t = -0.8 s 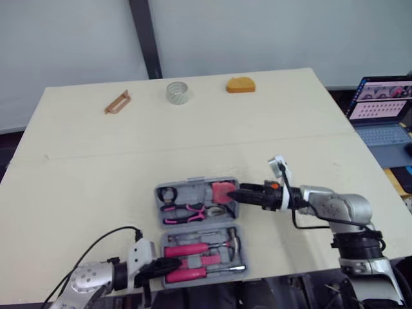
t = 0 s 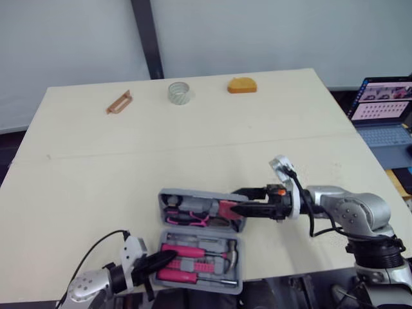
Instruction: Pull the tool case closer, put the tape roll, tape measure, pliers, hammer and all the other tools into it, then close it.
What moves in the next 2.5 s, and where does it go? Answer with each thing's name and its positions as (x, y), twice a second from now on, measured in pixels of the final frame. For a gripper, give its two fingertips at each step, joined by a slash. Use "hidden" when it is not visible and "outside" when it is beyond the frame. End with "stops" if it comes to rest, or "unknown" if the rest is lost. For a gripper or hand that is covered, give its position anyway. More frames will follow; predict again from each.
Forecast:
grey plastic tool case: (202, 241) (202, 247) (201, 254) (198, 257) (196, 259) (194, 261)
pink tape measure: (229, 209) (230, 218) hidden hidden hidden hidden
left gripper: (178, 254)/(175, 251) (179, 253)/(176, 250) (180, 252)/(177, 249) (146, 235)/(136, 228) (112, 219)/(96, 206) (91, 209)/(71, 193)
right gripper: (230, 208)/(230, 193) (231, 227)/(229, 207) (229, 243)/(226, 221) (258, 232)/(259, 212) (287, 222)/(293, 204) (304, 215)/(313, 199)

